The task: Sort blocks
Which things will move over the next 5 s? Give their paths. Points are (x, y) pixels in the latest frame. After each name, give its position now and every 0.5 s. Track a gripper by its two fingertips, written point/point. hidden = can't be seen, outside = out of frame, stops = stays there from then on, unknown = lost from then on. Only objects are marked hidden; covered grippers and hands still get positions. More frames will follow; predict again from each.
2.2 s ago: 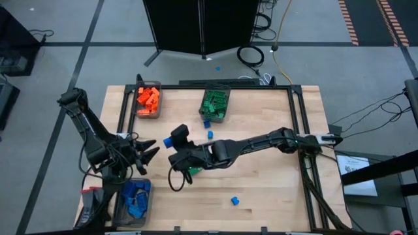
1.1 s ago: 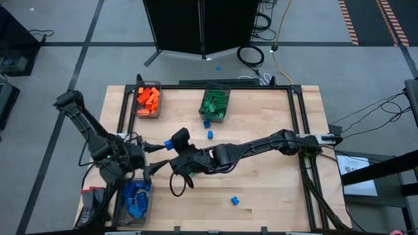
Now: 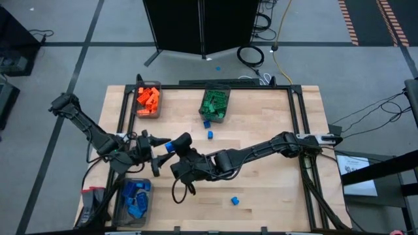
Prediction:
blue block: (170, 147) (171, 148) (172, 145) (171, 143) (171, 143) (165, 161) (143, 187) (131, 195) (132, 198) (132, 201) (132, 203)
robot's left gripper: (171, 140)/(176, 152) (175, 140)/(178, 152) (177, 139)/(180, 150) (178, 137)/(181, 144) (179, 141)/(180, 144) (169, 160)/(169, 163) (142, 189)/(142, 192) (126, 195)/(126, 201) (129, 199)/(127, 210) (130, 203)/(128, 214) (132, 205)/(130, 215)
robot's right gripper: (174, 146)/(172, 141) (175, 147)/(173, 142) (175, 144)/(174, 140) (175, 144)/(174, 140) (178, 145)/(176, 138) (213, 142)/(212, 132) (212, 143)/(212, 134) (206, 147)/(205, 137) (192, 144)/(192, 135) (187, 151)/(187, 142) (191, 153)/(192, 145)

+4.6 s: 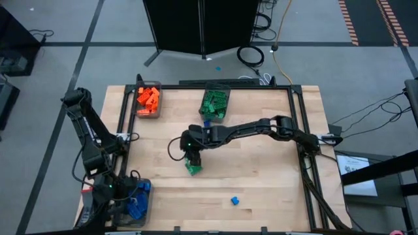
robot's left gripper: (130, 203)/(128, 214) (133, 205)/(131, 215) (139, 204)/(137, 214) (153, 198)/(149, 209) (161, 183)/(158, 196) (161, 183)/(158, 196) (162, 180)/(159, 193) (162, 156)/(165, 169) (167, 135)/(172, 145) (178, 146)/(179, 151) (181, 153)/(183, 157)
robot's right gripper: (186, 152)/(186, 143) (191, 153)/(192, 145) (193, 147)/(193, 147) (193, 145)/(193, 143) (193, 149)/(193, 143) (193, 154)/(192, 140) (194, 144)/(194, 139) (193, 142)/(193, 138) (185, 152)/(184, 147) (186, 156)/(184, 150) (188, 157)/(186, 152)

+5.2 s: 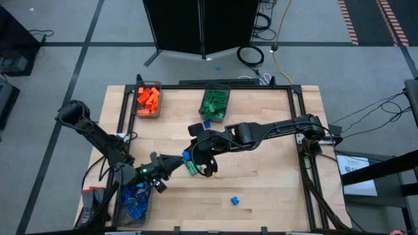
blue block: (187, 156) (186, 158) (184, 157) (183, 154) (182, 150) (180, 148) (165, 161) (152, 179) (139, 183) (131, 187) hidden
robot's left gripper: (183, 158)/(184, 162) (186, 159)/(187, 159) (188, 161)/(189, 162) (188, 158)/(189, 159) (190, 156)/(191, 157) (184, 146)/(185, 149) (167, 157)/(171, 162) (158, 177)/(159, 186) (140, 181)/(140, 187) (129, 186)/(130, 191) (134, 202)/(133, 207)
robot's right gripper: (187, 157)/(185, 152) (185, 161)/(183, 155) (184, 162)/(182, 156) (184, 159)/(182, 154) (185, 161)/(183, 155) (200, 160)/(197, 146) (212, 162)/(209, 149) stops

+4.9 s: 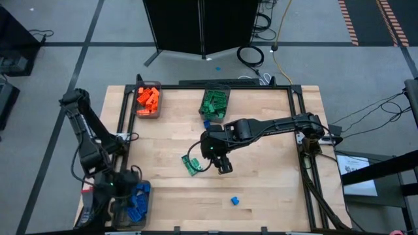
blue block: hidden hidden hidden hidden hidden hidden hidden hidden (188, 147) (180, 161) (180, 161)
robot's left gripper: (134, 199)/(133, 205) (126, 198)/(125, 205) (130, 199)/(128, 210) (132, 197)/(129, 210) (135, 196)/(133, 208) (137, 194)/(136, 207) (141, 192)/(140, 204) (159, 165)/(161, 177) (152, 140)/(156, 151) (149, 137)/(151, 146) (151, 173)/(147, 188)
robot's right gripper: (212, 162)/(209, 149) (212, 162)/(209, 149) (207, 162)/(203, 149) (206, 145)/(205, 134) (209, 142)/(208, 132) (212, 140)/(212, 130) (212, 137)/(212, 132) (205, 144)/(204, 138) (189, 149)/(186, 142) (180, 163)/(178, 158) (180, 163)/(177, 157)

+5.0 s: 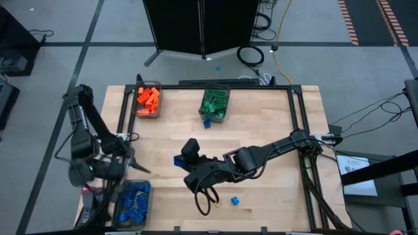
blue block: (180, 161) (180, 168) (178, 168) (176, 168) (175, 167) (175, 165) (175, 166) (160, 177) (136, 190) (134, 192) hidden
robot's left gripper: (151, 173)/(147, 188) (162, 170)/(154, 185) (172, 162)/(164, 175) (178, 164)/(168, 176) (181, 166)/(171, 178) (182, 164)/(176, 171) (182, 165)/(179, 170) (165, 178)/(165, 181) (141, 191)/(142, 194) (130, 198)/(130, 203) (132, 200)/(129, 210)
robot's right gripper: (180, 163)/(177, 157) (180, 168)/(178, 163) (178, 170)/(176, 164) (176, 171)/(173, 166) (175, 167)/(172, 162) (175, 167)/(172, 161) (182, 168)/(178, 160) (199, 170)/(195, 161) (201, 167)/(199, 157) (202, 151)/(200, 142) (203, 138)/(203, 128)

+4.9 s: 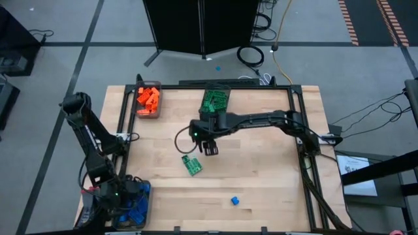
robot's left gripper: (131, 201)/(128, 211) (134, 196)/(132, 207) (138, 194)/(136, 205) (139, 192)/(138, 203) (141, 192)/(139, 202) (144, 190)/(142, 200) (150, 184)/(149, 195) (150, 185)/(149, 195) (150, 185)/(149, 195) (151, 184)/(150, 195) (156, 177)/(156, 188)
robot's right gripper: (205, 143)/(204, 133) (201, 131)/(201, 124) (200, 128)/(200, 128) (204, 124)/(204, 124) (207, 127)/(207, 127) (203, 147)/(203, 147) (205, 152)/(203, 148) (206, 149)/(203, 138) (208, 146)/(205, 137) (210, 145)/(208, 140) (205, 148)/(203, 143)

